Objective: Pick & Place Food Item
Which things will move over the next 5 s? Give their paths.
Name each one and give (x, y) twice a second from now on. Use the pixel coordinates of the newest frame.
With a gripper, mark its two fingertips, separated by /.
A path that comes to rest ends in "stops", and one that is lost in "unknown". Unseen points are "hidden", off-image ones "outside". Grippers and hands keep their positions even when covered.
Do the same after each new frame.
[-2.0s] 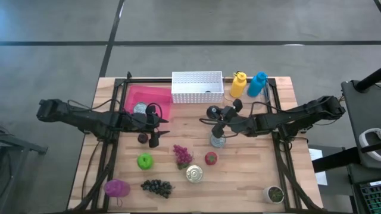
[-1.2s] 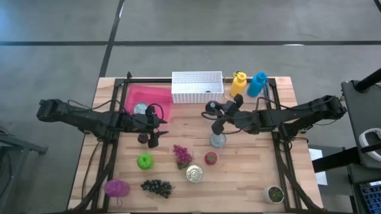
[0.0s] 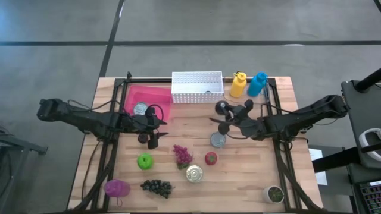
clear bottle with black cap: (217, 116) (226, 108) (236, 95) (240, 90) (247, 89) (253, 89) (256, 91) (256, 92) stops
robot's right gripper: (221, 106)/(223, 104) (234, 95)/(236, 94) (246, 83)/(249, 81) (248, 77)/(251, 77) (254, 78)/(257, 77) (256, 78)/(259, 78) (260, 81)/(263, 81) (260, 82)/(263, 81) (261, 82)/(264, 81) (259, 86)/(262, 85) (257, 87)/(260, 86)

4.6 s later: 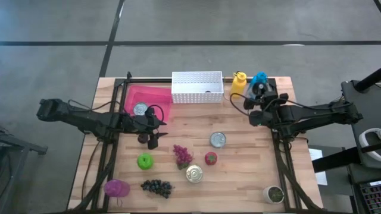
robot's right gripper: (258, 87)/(261, 86) (257, 87)/(260, 86) (260, 86)/(263, 85) (259, 87)/(263, 87) (258, 88)/(264, 87) (258, 87)/(265, 87) (262, 85)/(267, 85) (256, 86)/(256, 86) (246, 98)/(246, 98) (231, 119)/(231, 119) (222, 129)/(222, 129)

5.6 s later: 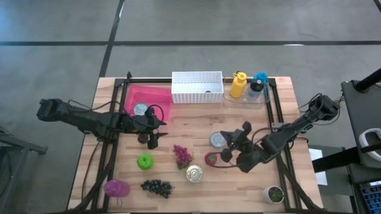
blue-labelled tin can: (218, 140) (218, 140) (218, 140) (218, 140) (218, 140) (217, 140) (215, 140) (212, 140) (203, 142) (198, 142) (197, 142)
robot's right gripper: (221, 132)/(221, 132) (220, 133)/(220, 133) (220, 133)/(220, 132) (220, 142)/(220, 142) (229, 144)/(229, 144) (231, 142)/(231, 142) (227, 142)/(227, 142) (220, 138)/(220, 138) (209, 136)/(209, 136) (201, 138)/(201, 138) (196, 147)/(196, 147)

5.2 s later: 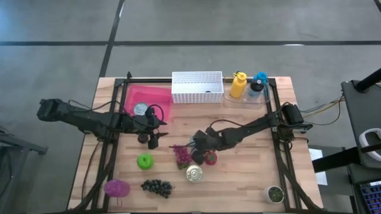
blue-labelled tin can: (197, 141) (197, 138) (198, 135) (198, 133) (198, 132) (198, 132) (198, 132) (193, 133) (188, 134) (184, 136) (179, 137)
robot's right gripper: (195, 146)/(195, 146) (194, 141)/(194, 141) (195, 131)/(195, 131) (199, 127)/(199, 127) (210, 128)/(210, 128) (212, 129)/(212, 129) (208, 129)/(208, 129) (202, 130)/(202, 130) (190, 131)/(190, 131) (188, 131)/(188, 131) (197, 131)/(197, 131)

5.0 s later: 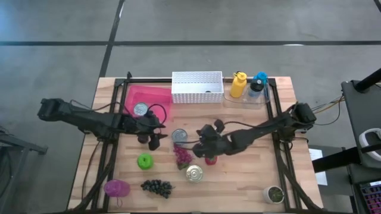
blue-labelled tin can: (179, 137) (179, 137) (179, 137) (179, 137) (180, 137) (179, 137) (174, 136) (171, 134) (170, 130) (169, 128) (170, 125)
robot's left gripper: (165, 128)/(167, 136) (169, 127)/(172, 134) (171, 129)/(172, 133) (172, 135)/(172, 136) (173, 137)/(173, 137) (171, 137)/(171, 137) (169, 137)/(169, 137) (169, 137)/(169, 137) (168, 137)/(168, 137) (165, 136)/(165, 136) (163, 136)/(163, 136)

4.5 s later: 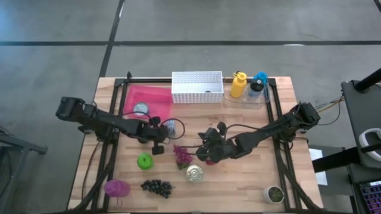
robot's left gripper: (165, 136)/(165, 136) (163, 136)/(163, 136) (165, 134)/(165, 134) (164, 133)/(164, 133) (164, 132)/(165, 133) (165, 133)/(166, 133) (168, 134)/(169, 135) (168, 136)/(169, 136) (168, 133)/(169, 134) (169, 133)/(170, 133) (167, 126)/(171, 127)
robot's right gripper: (199, 134)/(199, 134) (199, 134)/(199, 134) (199, 134)/(199, 134) (199, 135)/(199, 135) (207, 139)/(207, 139) (213, 150)/(213, 150) stops

